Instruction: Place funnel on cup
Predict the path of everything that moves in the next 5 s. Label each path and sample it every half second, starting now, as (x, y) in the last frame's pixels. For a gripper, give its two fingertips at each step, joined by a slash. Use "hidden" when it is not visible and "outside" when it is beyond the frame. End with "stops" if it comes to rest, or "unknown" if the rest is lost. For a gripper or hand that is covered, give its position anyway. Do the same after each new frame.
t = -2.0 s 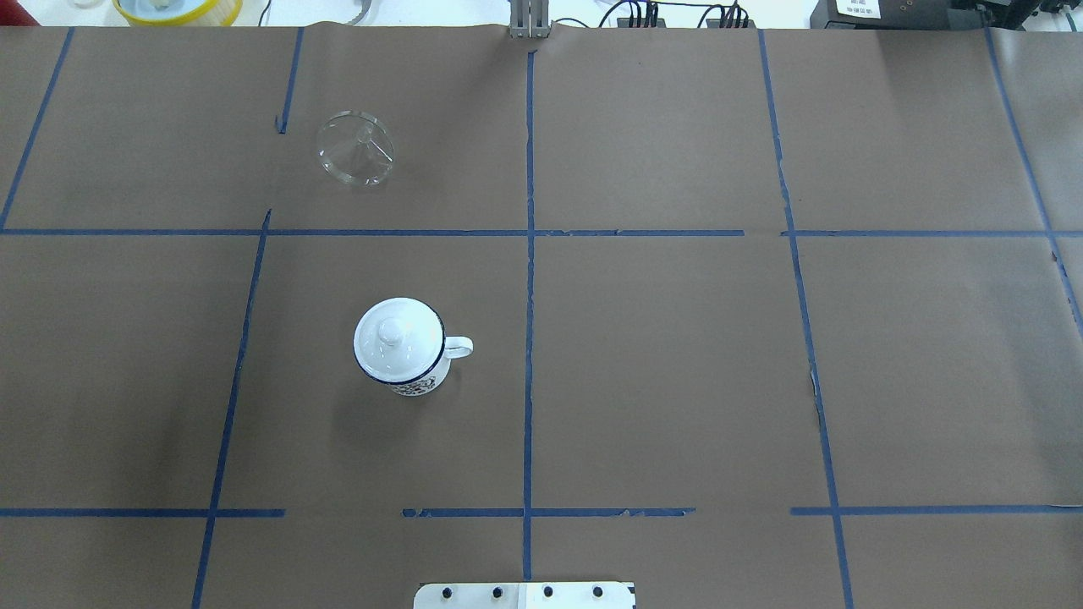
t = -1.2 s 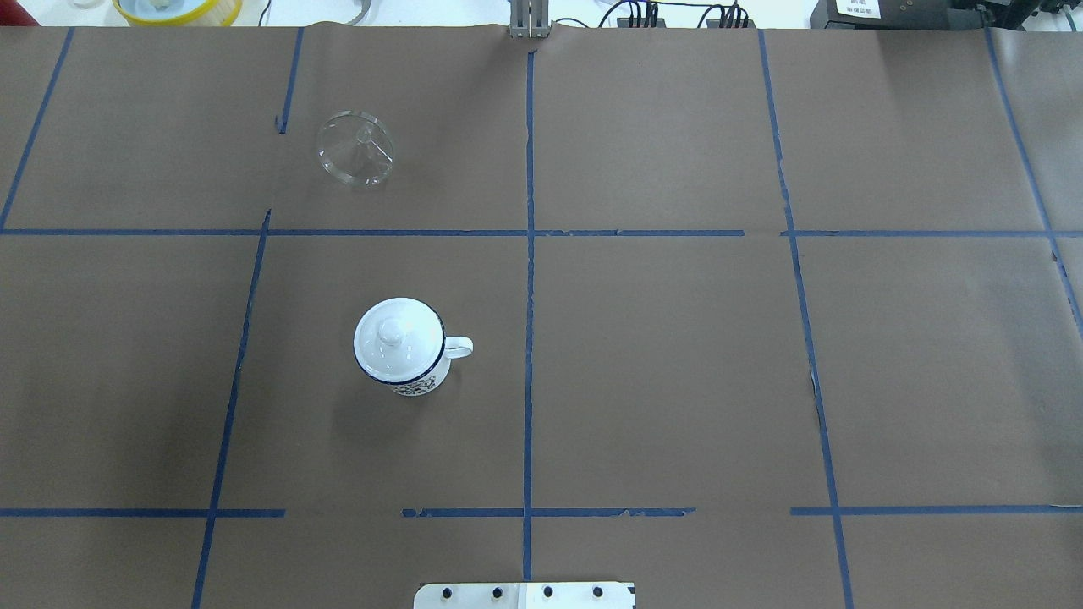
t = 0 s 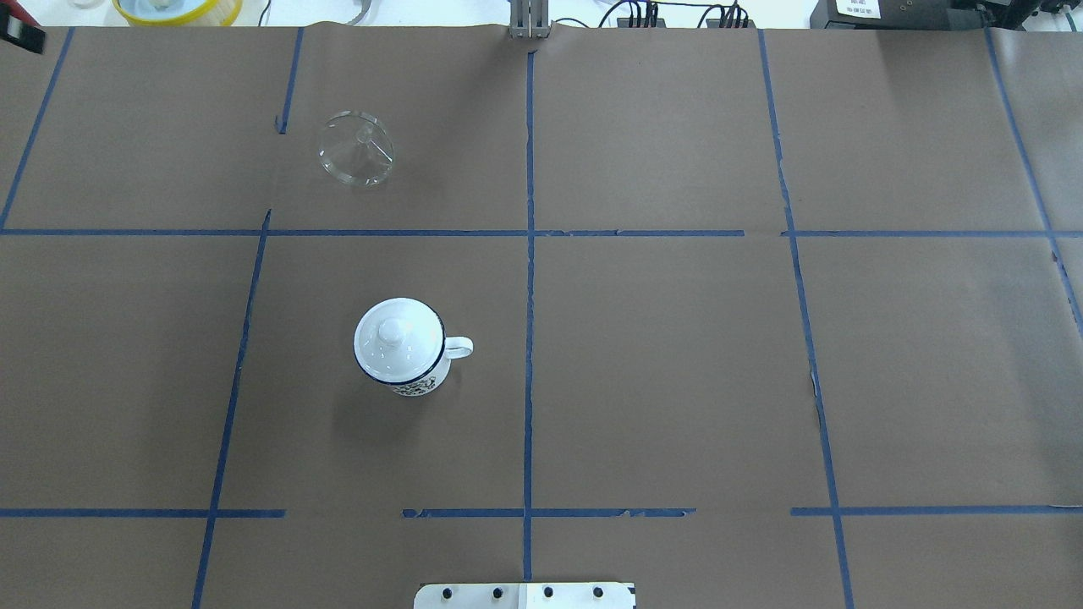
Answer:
white cup lid: (398, 338) (398, 338) (398, 338) (398, 338) (398, 338) (398, 338) (398, 338) (398, 338) (398, 337) (347, 334) (277, 343)
robot's left gripper: outside/(45, 49) (236, 207)/(301, 199) (363, 296)/(436, 281) (374, 327)/(445, 313) (365, 331)/(437, 317) (362, 333)/(431, 319) (363, 334)/(427, 322) (381, 333)/(415, 327) (383, 332)/(410, 326) (320, 321)/(352, 318) (243, 338)/(272, 340)

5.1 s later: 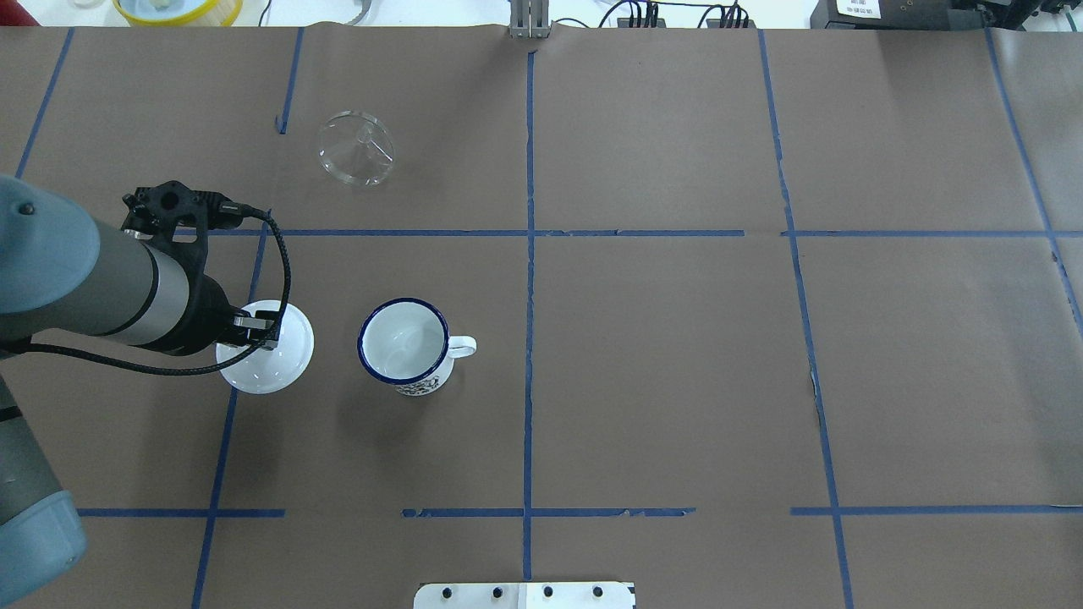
white cup lid: (264, 347) (277, 351) (281, 352) (287, 352) stops
robot's left gripper: (245, 339)/(273, 341) (259, 344)/(283, 347) (265, 345)/(289, 348) (270, 345)/(294, 347) (271, 341)/(301, 344) (262, 284)/(328, 274) (296, 196)/(342, 149) (353, 155)/(369, 91) (359, 169)/(367, 111) (352, 156)/(357, 104) (351, 139)/(353, 97)

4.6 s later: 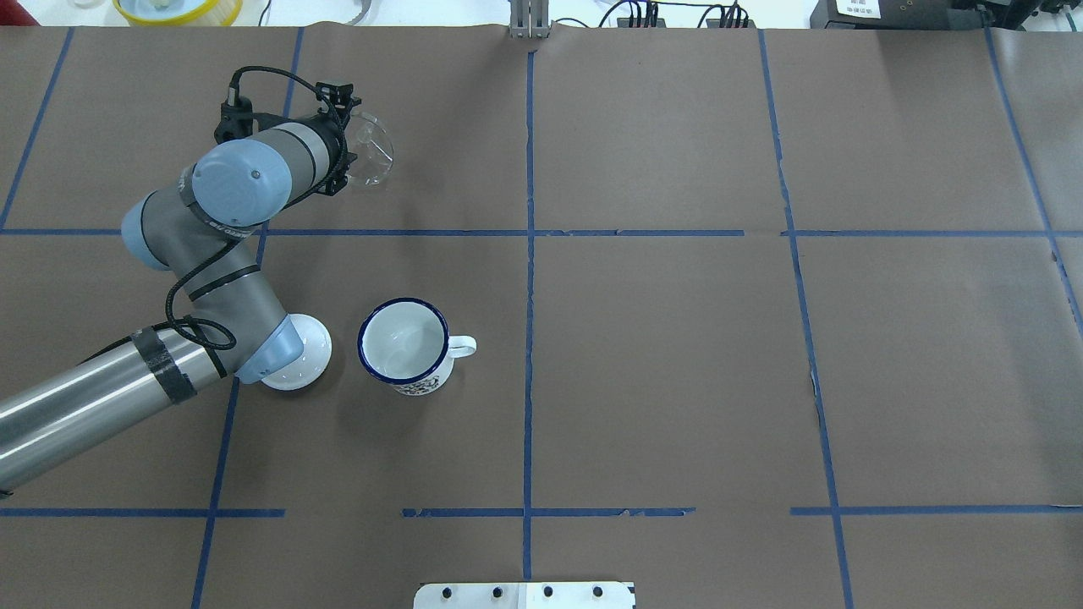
clear glass funnel: (357, 149) (357, 149) (355, 147) (369, 120) (388, 103) (378, 152) (347, 224) (362, 280) (389, 318) (397, 333) (396, 339)
robot's left gripper: (350, 150)/(353, 99) (352, 137)/(354, 97) (355, 115)/(355, 113) (357, 65)/(357, 62) (397, 49)/(398, 46) (402, 102)/(404, 98) (389, 201)/(393, 199) (416, 263)/(419, 262) (436, 301)/(440, 300) (437, 320)/(440, 320) (437, 333)/(440, 333)

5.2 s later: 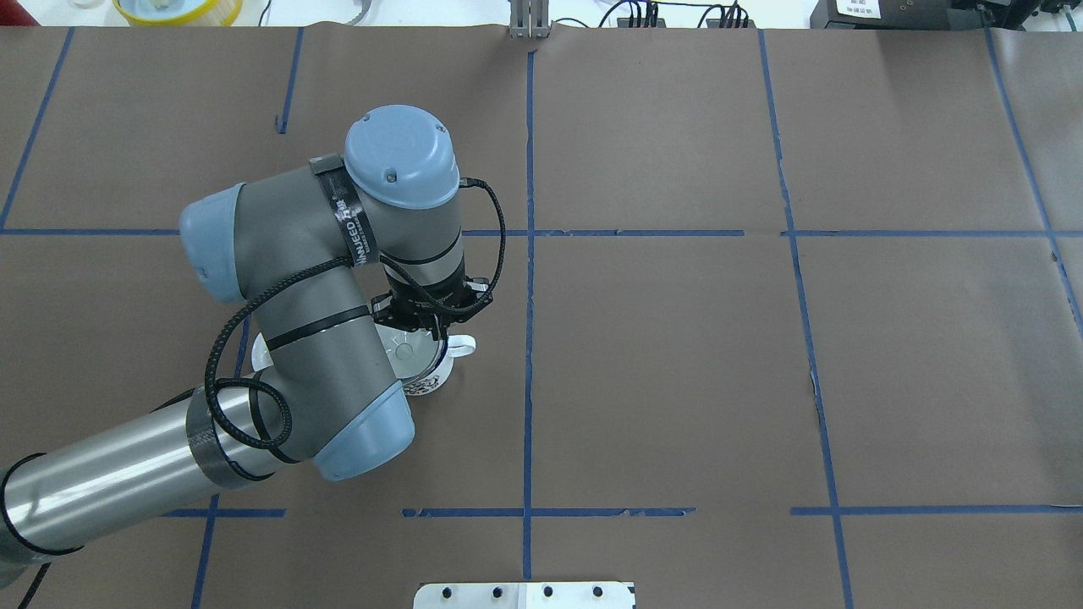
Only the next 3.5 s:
robot's left gripper: (440, 333)/(443, 332) (444, 329)/(447, 329) (432, 328)/(456, 324) (363, 269)/(440, 256) (135, 156)/(215, 164) outside outside outside

